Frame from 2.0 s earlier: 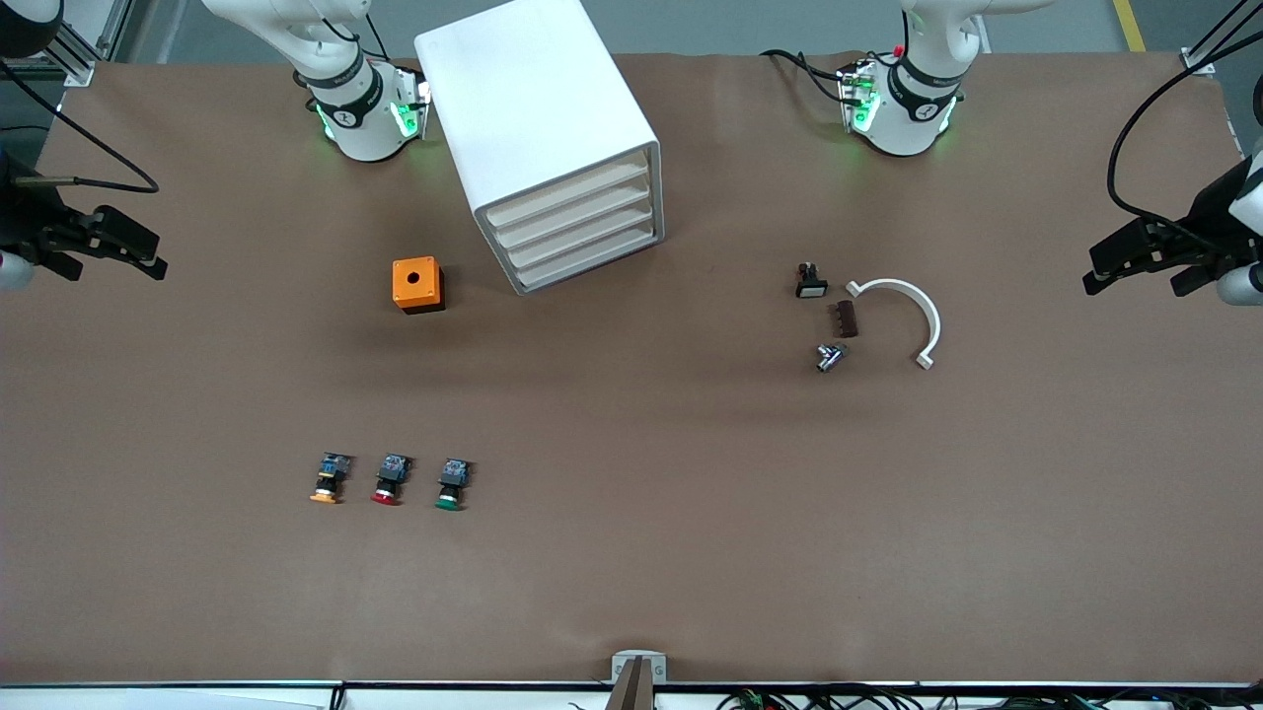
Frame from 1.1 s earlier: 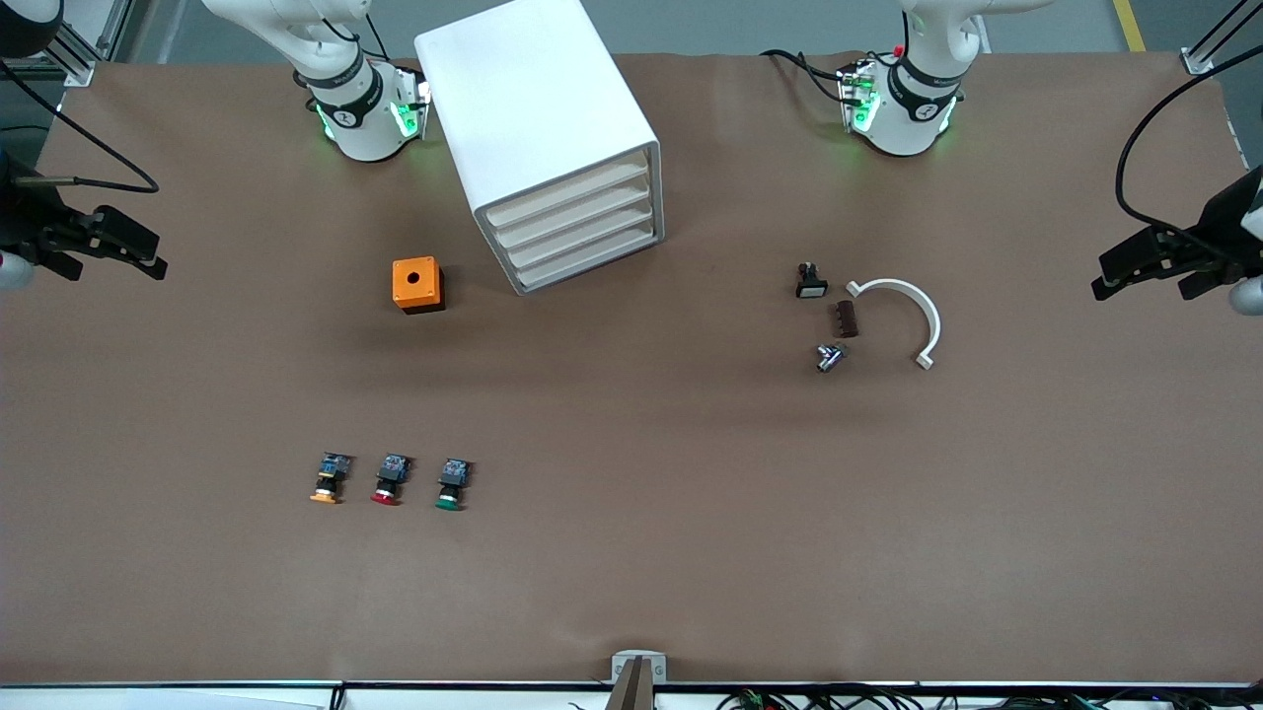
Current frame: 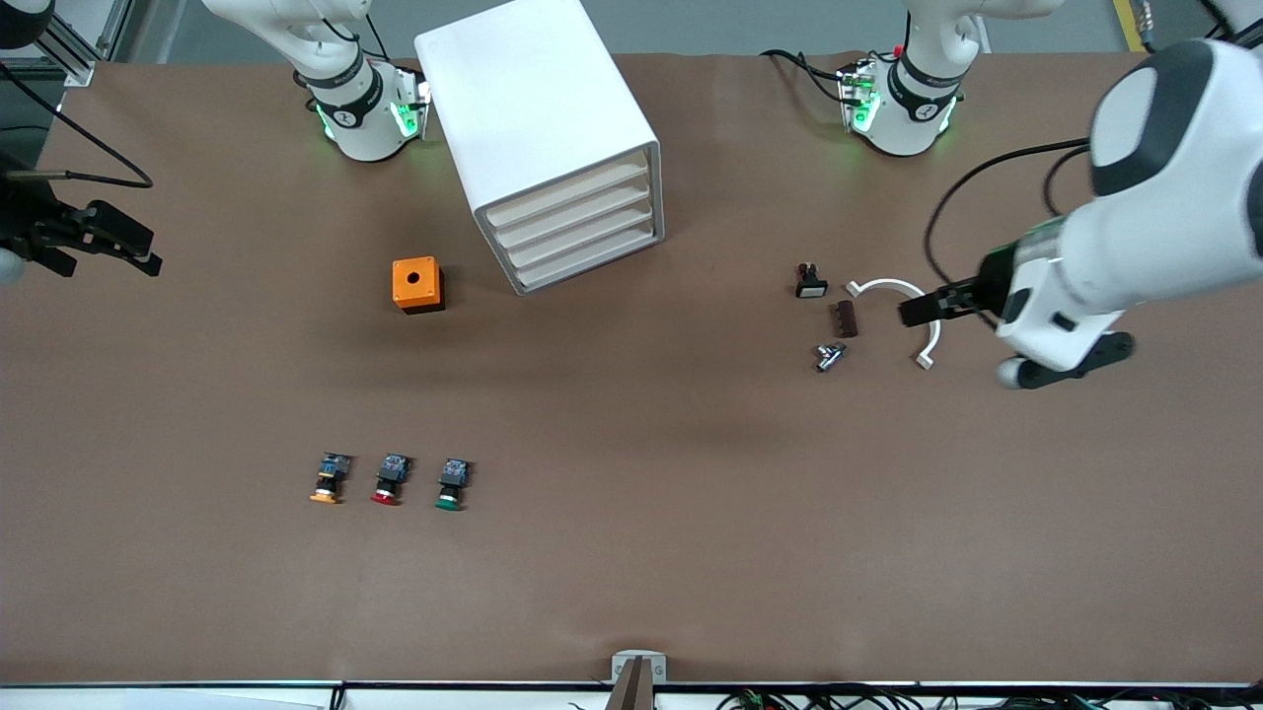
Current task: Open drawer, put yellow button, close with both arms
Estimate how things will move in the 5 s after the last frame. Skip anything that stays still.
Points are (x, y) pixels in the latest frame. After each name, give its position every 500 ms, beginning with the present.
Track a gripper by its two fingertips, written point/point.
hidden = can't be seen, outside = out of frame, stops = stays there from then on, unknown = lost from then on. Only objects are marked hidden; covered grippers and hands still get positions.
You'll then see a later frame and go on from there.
yellow push button: (330, 477) (330, 477) (330, 477) (330, 477) (330, 477) (330, 477) (330, 477) (326, 477) (322, 475) (331, 462) (347, 419)
robot's left gripper: (899, 315)/(963, 295) (771, 321)/(812, 268) (701, 318)/(715, 256) (668, 288)/(669, 241) (630, 249)/(627, 218) (615, 213)/(613, 193) (605, 201)/(602, 181) (597, 189)/(593, 170) (589, 174)/(588, 161) stops
robot's right gripper: (76, 269)/(156, 269) (96, 310)/(168, 313) (168, 418)/(230, 421) (257, 457)/(311, 463) (284, 470)/(334, 480) (297, 467)/(346, 478) (300, 464)/(347, 474) (322, 466)/(339, 470) (319, 464)/(337, 468) (335, 445)/(352, 453) (347, 405)/(365, 416)

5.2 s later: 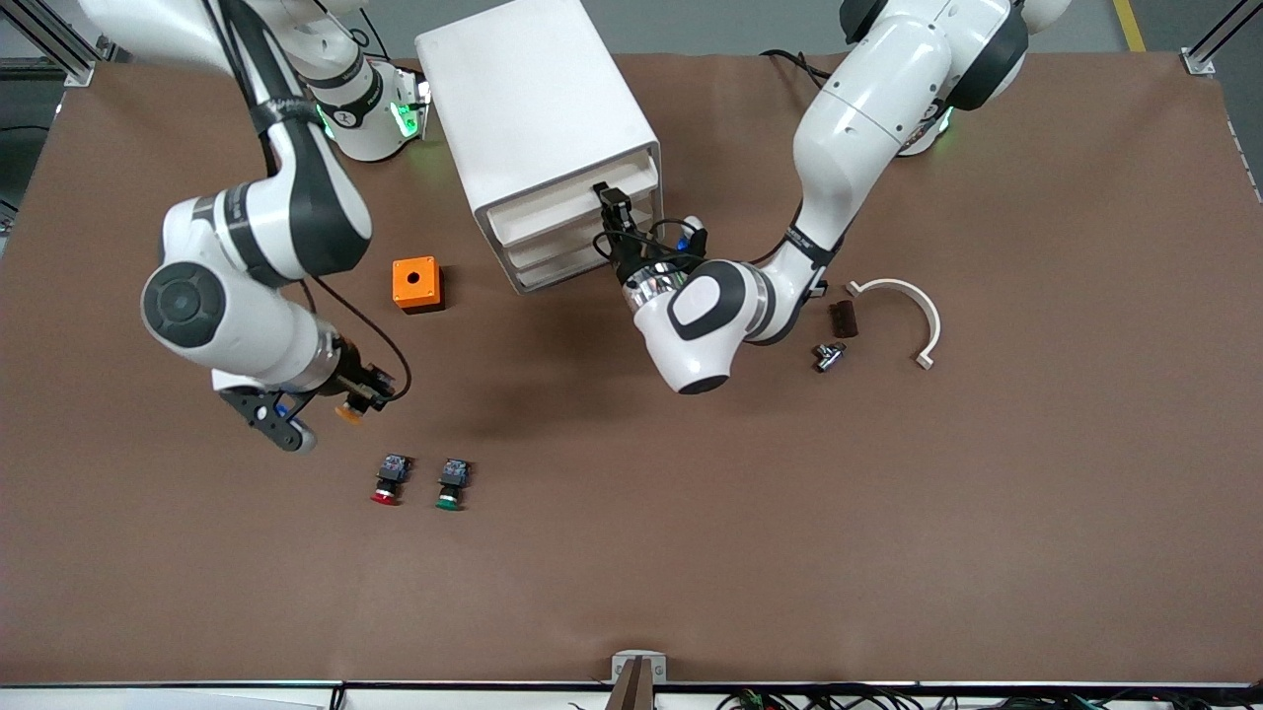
yellow push button: (355, 398) (446, 333) (550, 271) (594, 235) (613, 220) (619, 219) (618, 220) (619, 219) (620, 219) hidden hidden
white cabinet drawer: (551, 144) (570, 191) (576, 207) (576, 207) (576, 207) (576, 207) (576, 207) (576, 207) (576, 207) (576, 207) (569, 190)
robot's left gripper: (597, 187)/(597, 183) (625, 230)/(625, 225) (637, 246)/(636, 239) (634, 267)/(645, 232) (640, 298)/(668, 250) (654, 323)/(691, 273) (669, 337)/(711, 294) (658, 358)/(707, 325) (630, 336)/(684, 311) (602, 304)/(656, 280) (587, 283)/(640, 261)
robot's right gripper: (370, 378)/(387, 391) (461, 314)/(475, 330) (556, 260)/(568, 277) (602, 226)/(612, 243) (622, 205)/(631, 222) (625, 204)/(639, 230) (582, 219)/(618, 264) (367, 290)/(429, 321) (182, 312)/(255, 322) (65, 315)/(143, 320) (58, 315)/(136, 320)

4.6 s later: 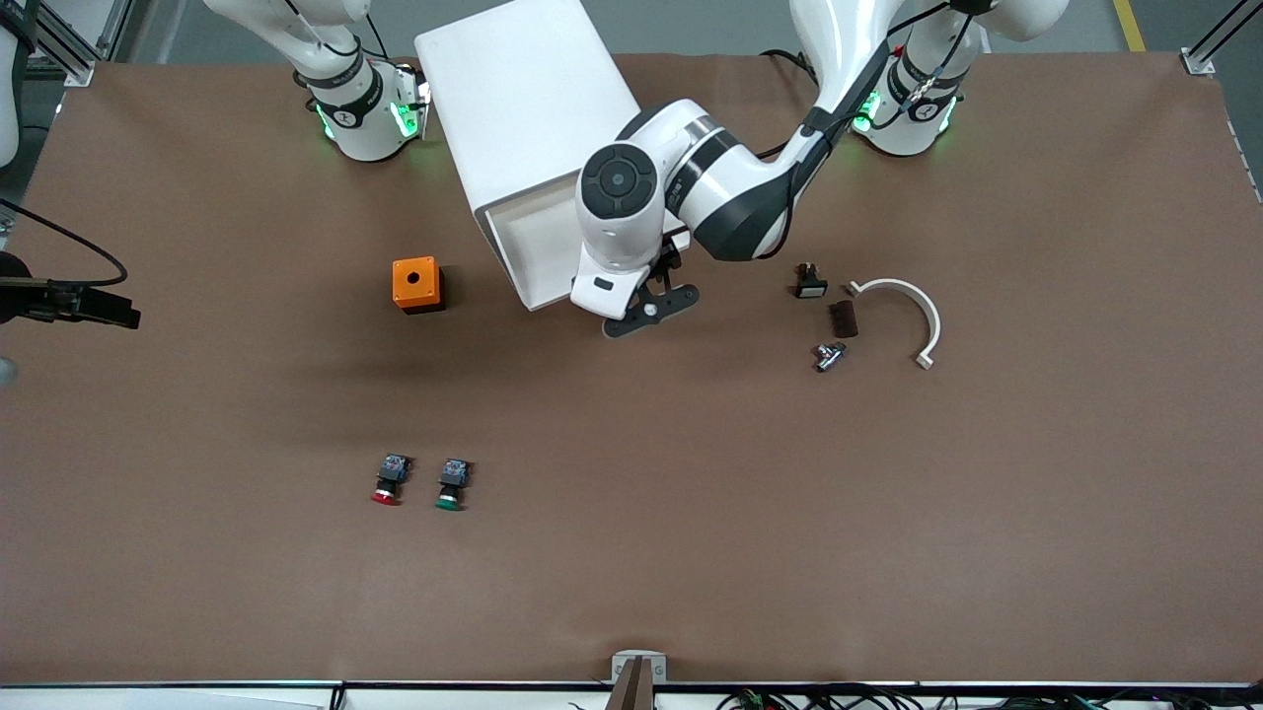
white cabinet drawer: (576, 207) (566, 184) (551, 146) (543, 128) stops
robot's left gripper: (600, 300)/(653, 277) (583, 278)/(637, 256) (565, 249)/(616, 225) (556, 230)/(605, 204) (554, 224)/(601, 195) (555, 236)/(602, 206) (614, 284)/(666, 247) (781, 211)/(849, 190) (986, 225)/(1060, 218) (1037, 239)/(1112, 236) (1047, 248)/(1118, 246)
robot's right gripper: (57, 314)/(135, 320) (57, 316)/(136, 321) (43, 315)/(124, 320) (36, 290)/(118, 294) (39, 251)/(122, 254) (51, 257)/(134, 258) stops

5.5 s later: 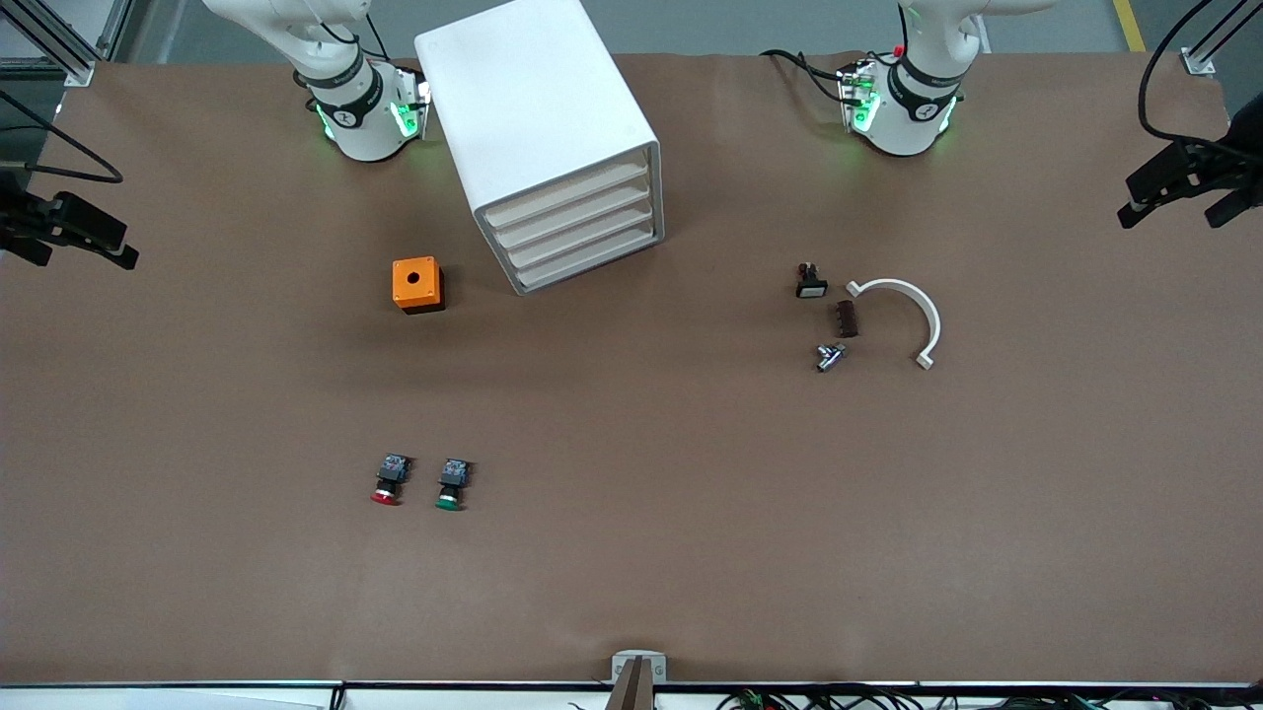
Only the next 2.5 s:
robot's left gripper: (1123, 223)/(1204, 222) (1128, 229)/(1212, 229) (1127, 232)/(1211, 232) (1126, 250)/(1210, 250) (1119, 274)/(1203, 275) (1121, 275)/(1205, 274)

